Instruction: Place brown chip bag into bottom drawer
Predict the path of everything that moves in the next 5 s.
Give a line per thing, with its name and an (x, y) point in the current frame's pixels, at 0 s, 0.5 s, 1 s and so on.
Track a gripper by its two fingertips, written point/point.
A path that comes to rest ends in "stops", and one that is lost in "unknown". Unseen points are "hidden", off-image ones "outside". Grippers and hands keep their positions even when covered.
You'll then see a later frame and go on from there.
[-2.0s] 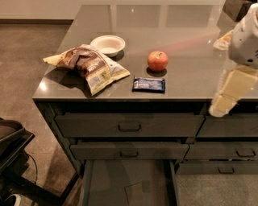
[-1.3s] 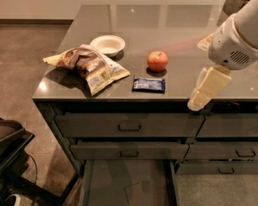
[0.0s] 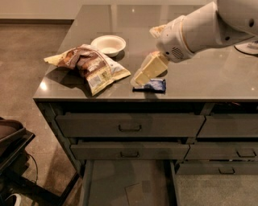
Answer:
brown chip bag: (89, 68) (89, 68) (89, 68) (89, 68) (89, 66) (90, 64) (90, 61) (90, 59) (90, 61) (88, 67) (85, 79)
white bowl: (108, 45) (108, 45) (108, 45) (108, 45) (111, 44) (114, 44) stops
robot gripper: (135, 84)/(151, 32) (121, 86)/(138, 37) (108, 87)/(126, 42) (96, 89)/(111, 48) (89, 88)/(101, 50) (86, 85)/(97, 54) (86, 79)/(94, 60) (86, 75)/(91, 64) (85, 76)/(90, 66) (81, 82)/(87, 72) (74, 93)/(80, 82)

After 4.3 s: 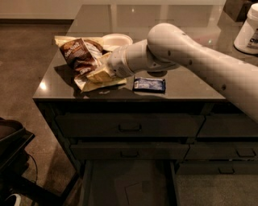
brown chip bag: (89, 63) (86, 75) (83, 86) (86, 99) (88, 111) (93, 130) (103, 164) (103, 165) (109, 169) (118, 176) (127, 183)
robot gripper: (84, 78)/(89, 68) (76, 89)/(82, 79) (69, 100)/(75, 89) (71, 115)/(77, 105) (74, 130)/(79, 120) (78, 151)/(83, 141) (87, 183)/(92, 175) (88, 183)/(93, 176) (96, 187)/(100, 180) (108, 193)/(111, 186) (120, 198)/(123, 191)

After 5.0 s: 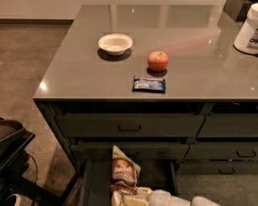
brown chip bag: (127, 183) (126, 187) (130, 186) (136, 182) (141, 182) (140, 184) (138, 186) (137, 185) (135, 185) (132, 185) (129, 186)
robot gripper: (120, 198)/(123, 191) (120, 202)/(123, 195) (124, 199)/(127, 193) (132, 192)/(135, 187) (136, 190)/(139, 186) (135, 192)/(138, 188) (133, 192)/(136, 188) (132, 190)/(136, 185) (131, 189)/(136, 183) (131, 188)/(138, 181) (130, 188)/(139, 179)

